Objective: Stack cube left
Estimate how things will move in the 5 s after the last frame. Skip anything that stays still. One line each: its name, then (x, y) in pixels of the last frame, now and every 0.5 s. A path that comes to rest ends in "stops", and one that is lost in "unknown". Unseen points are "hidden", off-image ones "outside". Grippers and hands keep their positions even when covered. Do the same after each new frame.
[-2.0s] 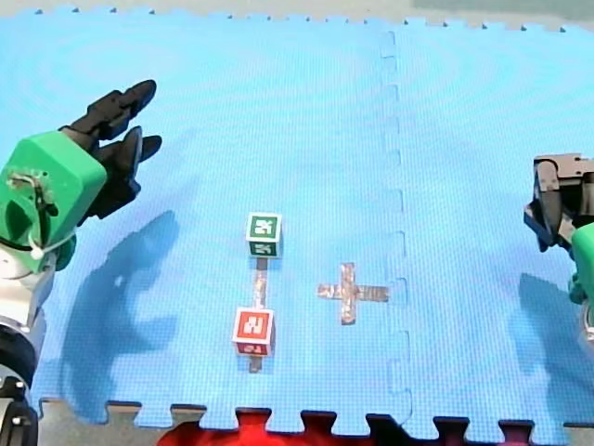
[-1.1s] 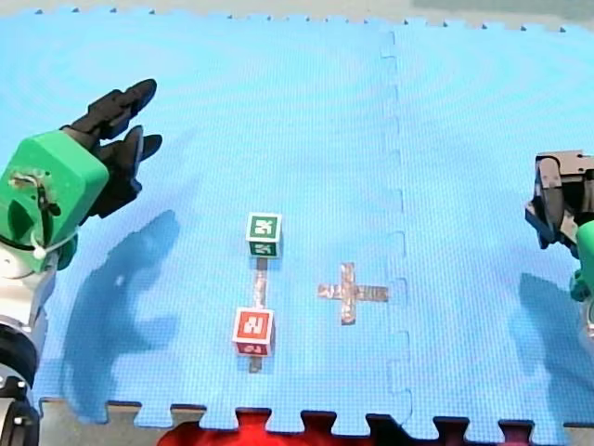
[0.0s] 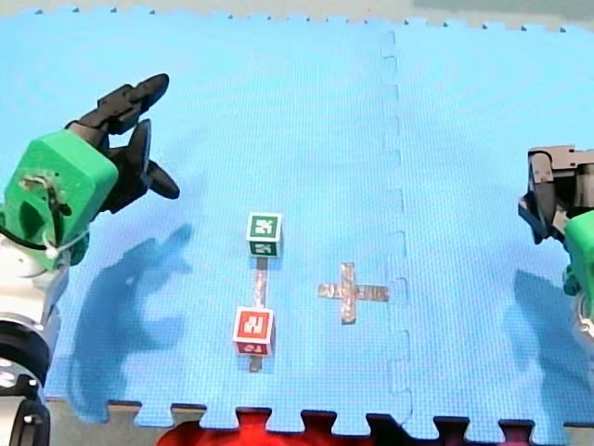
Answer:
robot's left hand: (165, 158) (171, 179) (201, 216) (176, 225) (174, 242) (165, 276) (168, 293) (198, 306) (208, 321) (198, 349) (193, 356)

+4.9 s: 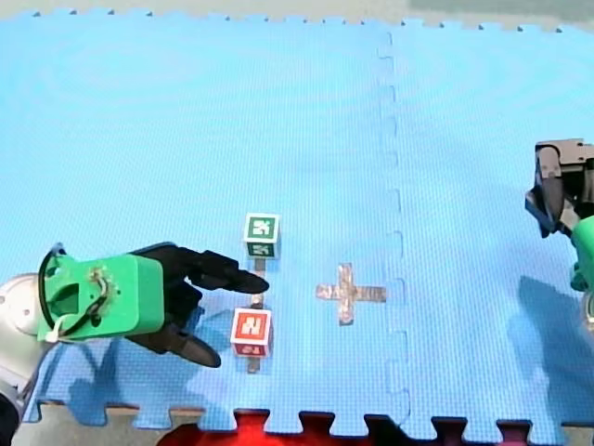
red cube: (253, 332) (253, 332) (258, 332) (269, 334) (271, 334) (270, 336) (272, 336) (274, 336) stops
robot's left hand: (192, 357) (193, 352) (215, 326) (227, 332) (219, 352) (170, 378) (182, 383) (225, 374) (244, 379) (265, 381) (268, 382)
robot's right hand: (518, 181) (518, 181) (519, 181) (522, 177) (521, 174) (520, 169) stops

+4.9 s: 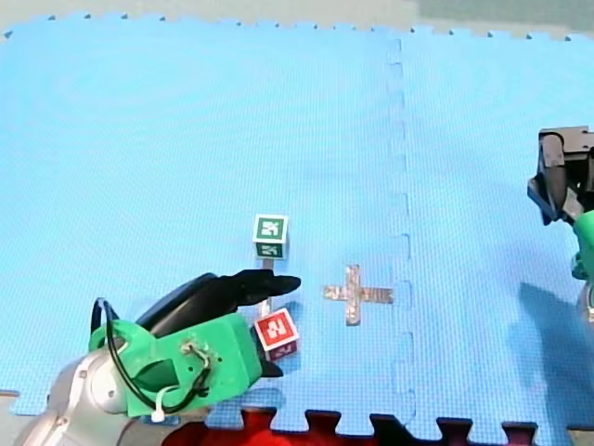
red cube: (277, 335) (280, 340) (284, 343) (304, 321) (328, 294) (334, 291) (330, 289) (330, 271) (330, 258) (334, 251) (343, 255)
robot's left hand: (267, 380) (272, 378) (275, 380) (288, 368) (313, 318) (304, 322) (310, 312) (308, 285) (305, 275) (316, 278) (327, 284)
robot's right hand: (521, 168) (526, 168) (528, 167) (522, 168) (516, 172) (510, 175) (502, 171) (497, 174) (488, 171) (482, 165) (482, 164)

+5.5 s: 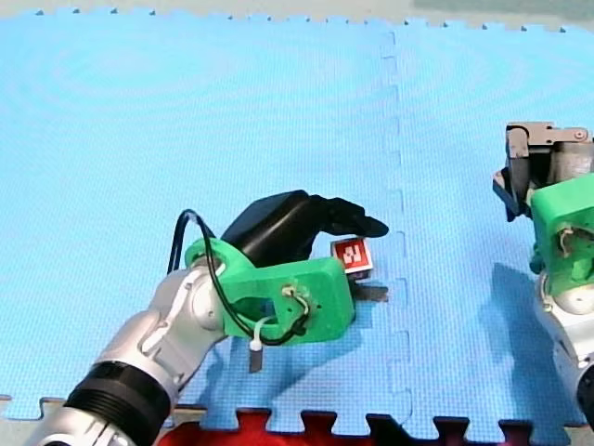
red cube: (352, 260) (347, 269) (340, 282) (339, 290) (338, 289) (335, 290) (327, 293) (321, 296) (321, 297) (322, 297) (327, 298)
robot's left hand: (332, 287) (325, 296) (313, 304) (316, 315) (317, 314) (313, 314) (312, 318) (315, 326) (313, 331) (316, 329) (328, 330)
robot's right hand: (487, 159) (494, 157) (496, 152) (495, 152) (488, 155) (480, 155) (471, 154) stops

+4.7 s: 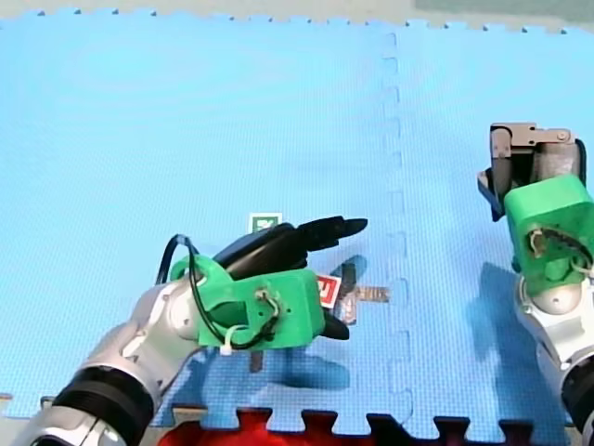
red cube: (322, 297) (329, 298) (347, 306) (365, 313) (369, 315) stops
robot's left hand: (324, 325) (339, 336) (329, 329) (234, 299) (160, 238) (157, 225) (169, 215) (190, 230) (211, 249) (217, 257) (243, 256)
robot's right hand: (471, 158) (472, 156) (480, 153) (479, 159) (491, 167) (493, 178) (497, 180) (501, 176) (504, 172) (508, 172) (511, 174)

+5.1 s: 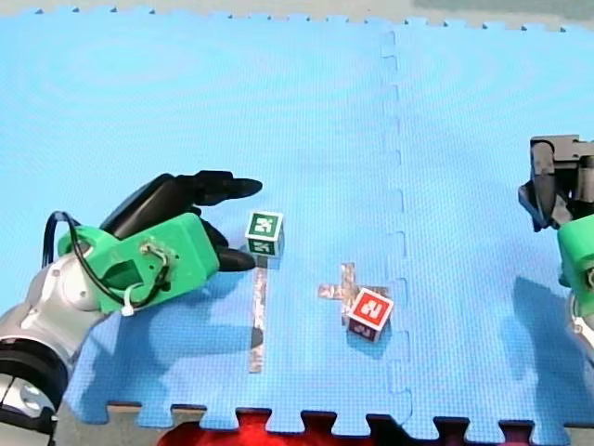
green cube: (265, 233) (265, 233) (265, 233) (265, 233) (265, 233) (265, 233) (265, 235) (261, 248) (257, 259) (261, 241) (264, 222)
robot's left hand: (246, 252) (239, 265) (222, 261) (219, 258) (216, 264) (225, 268) (234, 269) (231, 264) (228, 269) (228, 267) (232, 206)

